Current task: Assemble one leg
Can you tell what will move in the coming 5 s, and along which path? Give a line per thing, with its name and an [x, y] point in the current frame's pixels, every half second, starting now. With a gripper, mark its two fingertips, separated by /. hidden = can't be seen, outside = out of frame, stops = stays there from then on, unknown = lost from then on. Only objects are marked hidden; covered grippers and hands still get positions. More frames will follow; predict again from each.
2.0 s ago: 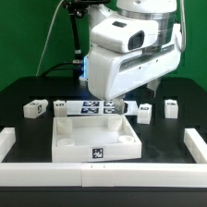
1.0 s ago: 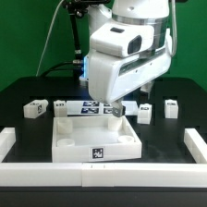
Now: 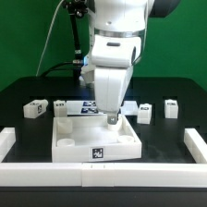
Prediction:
white square tabletop: [95, 138] [95, 138] [95, 138] [95, 138] [95, 138] [94, 140] [96, 141] [112, 142] [140, 148] [148, 150] [150, 150]
gripper: [113, 120]/[118, 106] [112, 122]/[111, 107] [108, 124]/[104, 110] [100, 124]/[94, 111] [98, 131]/[93, 116] [96, 127]/[94, 120] [95, 124]/[95, 123] [109, 125]/[109, 123] [136, 128]/[136, 126] [151, 131]/[150, 130] [151, 133]/[150, 129]

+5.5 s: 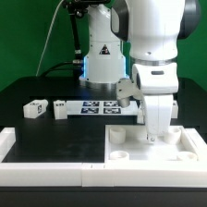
gripper: [152, 139]/[148, 124] [152, 125]/[151, 111] [150, 111]/[153, 100] [141, 107]/[162, 100] [148, 101]/[176, 100] [156, 100]/[183, 101] [160, 100]/[187, 101] [157, 98]/[183, 99] [157, 97]/[183, 97] [161, 103]/[186, 103] [161, 106]/[186, 106]

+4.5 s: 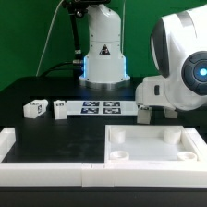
white table leg with tags: [171, 109] [171, 109] [172, 108] [171, 103] [171, 88] [172, 92] [173, 92] [176, 90] [178, 87] [181, 90] [183, 96]
gripper: [161, 103]/[186, 103] [161, 106]/[186, 106] [167, 106]/[178, 106] [165, 103]/[177, 103] [165, 84]/[177, 84] [168, 91]/[180, 90] [164, 83]/[177, 82] [167, 83]/[180, 82] [170, 83]/[184, 81] [172, 85]/[187, 83] [173, 91]/[188, 89]

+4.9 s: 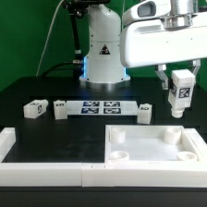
white table leg with tags: [181, 92] [188, 113] [186, 115] [183, 120] [187, 129] [191, 130] [190, 134] [190, 136] stops
gripper: [172, 88]/[186, 86] [177, 107]/[193, 104] [177, 108]/[193, 105] [173, 115]/[189, 113] [175, 124]/[191, 121] [179, 124]/[195, 122] [179, 127]/[195, 124] [179, 133]/[195, 130] [172, 134]/[202, 129] [169, 134]/[205, 128] [167, 123]/[205, 117]

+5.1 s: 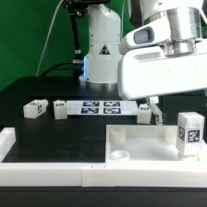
gripper: [167, 123]/[205, 117] [164, 124]/[201, 116] [166, 126]/[204, 118] [172, 127]/[202, 121] [179, 125]/[196, 122] [179, 125]/[197, 126] [182, 122]/[197, 127] [177, 121]/outside [172, 125]/outside [170, 129]/[204, 121] [180, 126]/[196, 123]

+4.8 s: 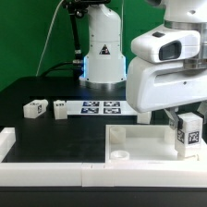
gripper: [177, 127]/[198, 123] [179, 126]/[197, 124] [181, 125]/[199, 128] [184, 124]/[198, 130] [171, 122]/outside [174, 126]/outside [174, 129]/outside [184, 127]/[200, 124] [180, 126]/[199, 128] [182, 125]/[196, 131] [173, 122]/outside

